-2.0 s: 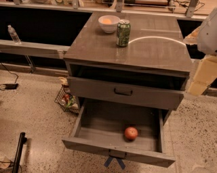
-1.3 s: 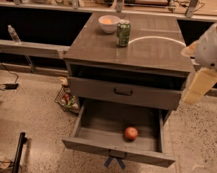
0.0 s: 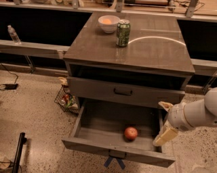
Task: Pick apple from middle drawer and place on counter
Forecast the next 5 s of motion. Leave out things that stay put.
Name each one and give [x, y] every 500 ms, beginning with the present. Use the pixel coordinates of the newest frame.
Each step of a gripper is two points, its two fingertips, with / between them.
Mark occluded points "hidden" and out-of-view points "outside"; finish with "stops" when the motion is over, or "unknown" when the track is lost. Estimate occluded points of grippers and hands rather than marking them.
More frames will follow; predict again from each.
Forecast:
robot gripper with yellow fingers: [155, 144]/[159, 103] [153, 138]/[160, 99] [151, 140]/[159, 103] [148, 142]/[157, 110] [142, 144]/[153, 115] [138, 143]/[149, 117] [135, 142]/[146, 117] [131, 143]/[142, 118] [127, 141]/[137, 121] [127, 138]/[134, 123] [129, 136]/[134, 123]

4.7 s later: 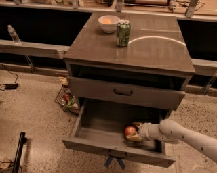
red apple: [131, 132] [134, 130] [136, 128] [145, 122] [157, 112] [165, 100] [164, 85] [163, 70] [160, 56] [157, 43] [155, 40]
robot gripper with yellow fingers: [127, 137]/[133, 124] [130, 135]/[135, 122] [132, 133]/[137, 120] [141, 128]/[146, 113] [153, 120]/[156, 101] [162, 108]/[164, 88] [160, 93]/[163, 73] [159, 77]/[162, 59] [156, 62]/[160, 46] [152, 48]/[157, 34] [149, 44]/[155, 32]

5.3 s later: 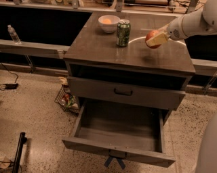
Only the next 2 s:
red apple: [154, 39] [155, 41] [156, 43] stops
robot gripper with yellow fingers: [147, 43]/[155, 32] [148, 46]/[157, 34] [148, 48]/[158, 36] [150, 51]/[172, 29] [157, 49]/[178, 27]

